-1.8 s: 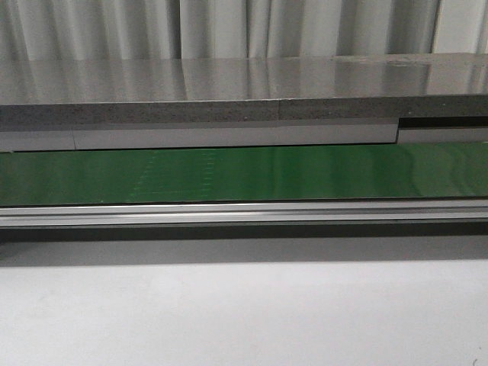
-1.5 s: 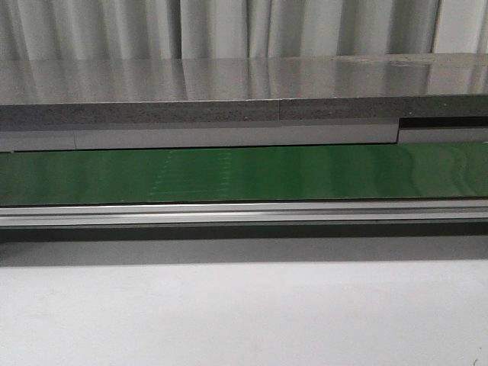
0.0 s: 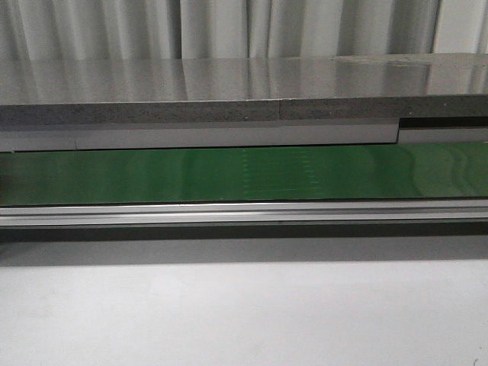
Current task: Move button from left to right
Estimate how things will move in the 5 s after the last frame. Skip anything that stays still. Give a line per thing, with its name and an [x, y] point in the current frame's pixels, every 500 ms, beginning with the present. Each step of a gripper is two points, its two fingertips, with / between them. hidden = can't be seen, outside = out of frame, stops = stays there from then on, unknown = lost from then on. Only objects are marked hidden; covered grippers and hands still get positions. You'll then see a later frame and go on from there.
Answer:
black push button with yellow cap: hidden [8, 157] [21, 163] [41, 166] [71, 166] [99, 166] [127, 165] [161, 164] [196, 163] [229, 163] [262, 162]

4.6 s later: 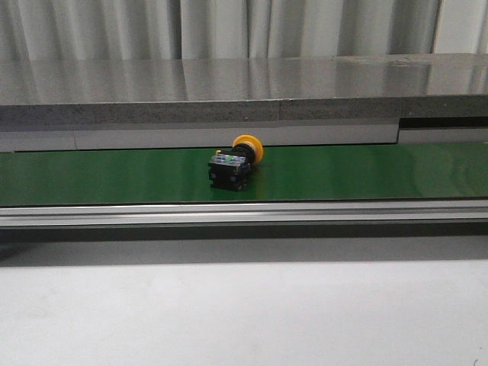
black push button with yellow cap: [236, 162] [269, 162] [302, 161] [335, 160] [370, 159] [401, 159] [426, 135] [467, 63] hidden hidden hidden
robot's right gripper: outside outside outside [465, 56]/outside [395, 98]/[456, 109] [377, 153]/[434, 162] [389, 148]/[424, 152] outside outside outside outside

